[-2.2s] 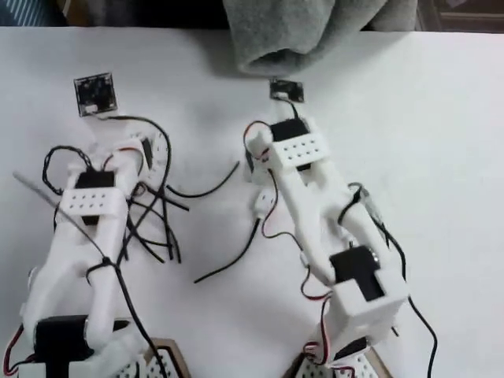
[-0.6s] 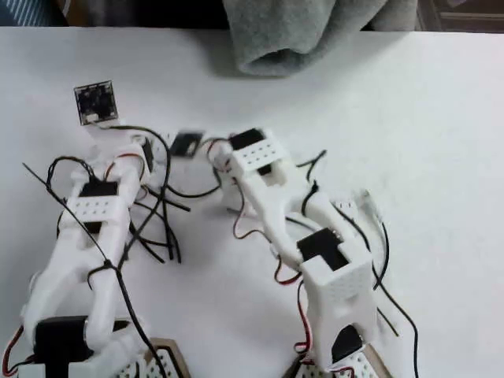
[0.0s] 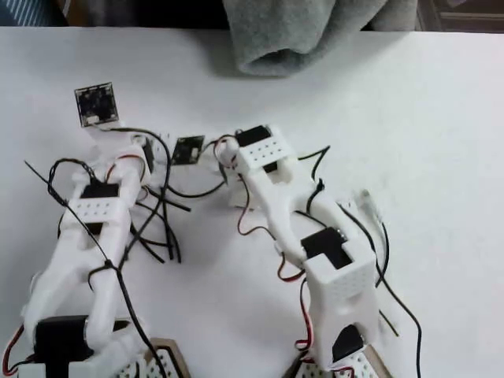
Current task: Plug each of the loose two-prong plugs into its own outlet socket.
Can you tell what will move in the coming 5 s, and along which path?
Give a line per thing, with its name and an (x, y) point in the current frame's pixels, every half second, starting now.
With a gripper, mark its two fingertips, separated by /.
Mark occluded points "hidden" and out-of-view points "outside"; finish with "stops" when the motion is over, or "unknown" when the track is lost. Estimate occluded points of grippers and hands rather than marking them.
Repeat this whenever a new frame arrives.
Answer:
white two-prong plug with black cord: (151, 189) (150, 188) (183, 180) (221, 178) (248, 179) (260, 182) (258, 182) (255, 183) (255, 185) (257, 189) (261, 190)
left gripper: (134, 181)/(146, 176) (133, 180)/(146, 175) (169, 165)/(182, 164) (211, 159)/(224, 163) (239, 164)/(252, 168) (252, 170)/(265, 174) (249, 172)/(261, 175) (246, 173)/(258, 176) (245, 176)/(257, 179) (244, 181)/(257, 184) (240, 169)/(264, 174)
right gripper: (250, 207)/(260, 181) (303, 154)/(335, 124) (366, 193)/(395, 190) (380, 221)/(403, 231) stops

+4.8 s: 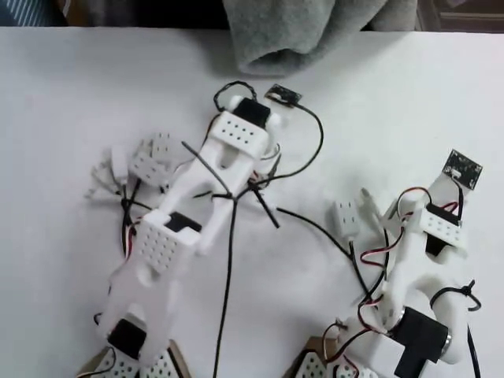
white outlet socket with black cord: (271, 208) (272, 209) (272, 209) (272, 209) (272, 211) (272, 216) (272, 219) (292, 165) (309, 101) (311, 95) (312, 97)
white two-prong plug with black cord: (257, 189) (266, 191) (266, 191) (266, 191) (258, 206) (239, 242) (227, 264) (241, 196) (254, 108) (257, 97) (257, 99)
left gripper: (243, 181)/(258, 184) (235, 150)/(272, 158) (106, 132)/(151, 126) (113, 179)/(151, 168) (118, 206)/(152, 193) (122, 206)/(155, 192) stops
right gripper: (383, 222)/(405, 233) (383, 222)/(405, 233) (372, 203)/(400, 211) (325, 203)/(356, 185) (288, 207)/(315, 175) (262, 218)/(280, 189) (247, 222)/(257, 199) (270, 160)/(282, 142) (291, 96)/(305, 79) (293, 91)/(315, 69) (337, 83)/(369, 53)

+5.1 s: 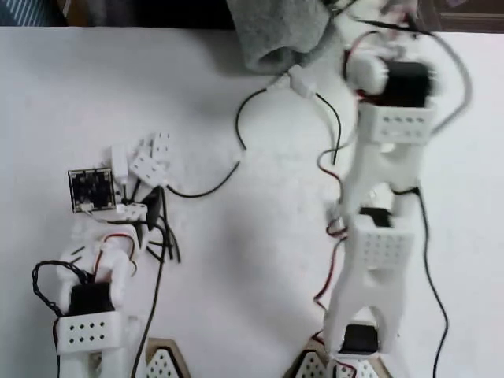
white outlet socket with straight black cord: (352, 240) (352, 240) (352, 240) (352, 240) (352, 240) (347, 238) (322, 224) (286, 201) (263, 186) stops
left gripper: (124, 206)/(157, 191) (128, 206)/(160, 190) (129, 207)/(161, 191) (137, 208)/(169, 195) (142, 209)/(174, 197) (142, 209)/(174, 197) (141, 208)/(173, 196) (139, 206)/(166, 193) (137, 205)/(162, 191) (136, 205)/(161, 191) (104, 199)/(129, 182)
right gripper: (348, 80)/(382, 49) (433, 132)/(469, 130) (383, 183)/(417, 186) (346, 204)/(382, 204) (325, 219)/(360, 216) (318, 222)/(352, 216) (306, 209)/(327, 204) (273, 182)/(295, 180) (254, 164)/(276, 166) (271, 134)/(297, 141) (339, 118)/(365, 131)

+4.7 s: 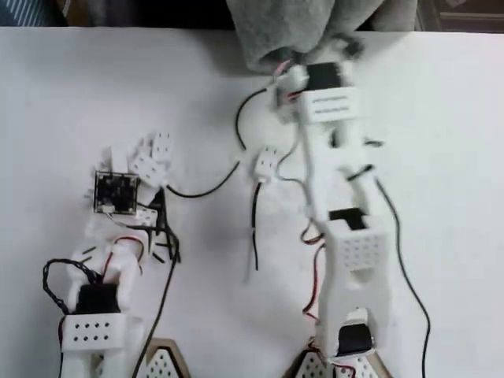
white two-prong plug with black cord: (130, 208) (130, 208) (130, 208) (130, 208) (130, 208) (130, 208) (128, 211) (126, 216) (118, 210) (123, 209) (168, 271)
left gripper: (135, 205)/(161, 191) (83, 195)/(109, 176) (61, 186)/(89, 175) (73, 197)/(98, 189) (88, 202)/(106, 183) (93, 202)/(105, 185) (93, 201)/(103, 187) (93, 201)/(102, 189) (93, 187)/(105, 181) (121, 184)/(132, 194) (188, 251)/(196, 263)
right gripper: (282, 117)/(310, 124) (376, 120)/(402, 135) (364, 170)/(388, 186) (355, 186)/(381, 200) (349, 183)/(376, 194) stops

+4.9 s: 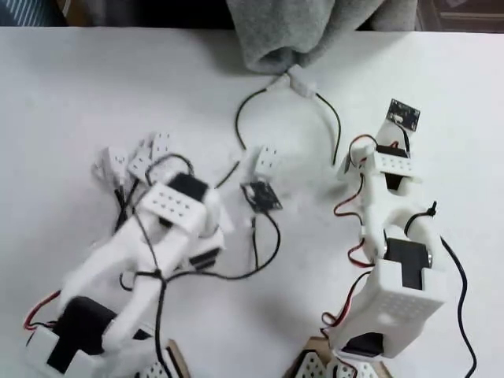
white two-prong plug with black cord: (168, 269) (171, 276) (172, 278) (165, 260) (162, 255) (155, 233) (153, 229) (153, 233) (163, 235) (152, 221) (145, 204)
white outlet socket with curved black cord: (167, 176) (167, 176) (167, 176) (167, 176) (167, 176) (167, 174) (167, 174) (167, 174) (167, 174) (166, 173) (160, 167)
left gripper: (188, 250)/(195, 262) (190, 256)/(197, 268) (188, 256)/(196, 267) (178, 236)/(187, 246) (176, 229)/(185, 239) (168, 208)/(178, 218) (165, 205)/(175, 214) (164, 210)/(174, 219) (174, 212)/(183, 222) (168, 202)/(176, 213) (163, 187)/(170, 199)

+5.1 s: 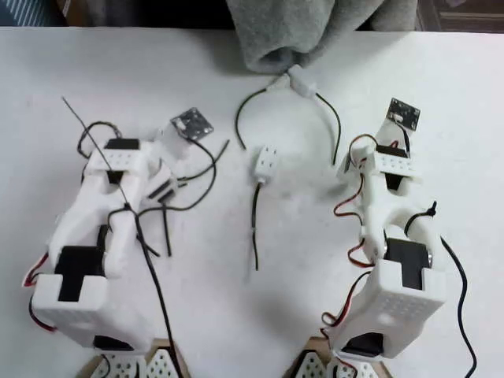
white two-prong plug with black cord: (144, 201) (149, 201) (154, 201) (156, 212) (156, 228) (158, 224) (161, 219) (162, 217) (163, 218) (166, 219) (171, 221)
left gripper: (162, 184)/(169, 196) (168, 185)/(175, 197) (174, 186)/(180, 198) (177, 198)/(183, 211) (177, 219)/(184, 231) (181, 213)/(186, 225) (184, 206)/(189, 219) (186, 203)/(190, 217) (187, 204)/(190, 220) (190, 207)/(193, 221) (196, 212)/(199, 225)

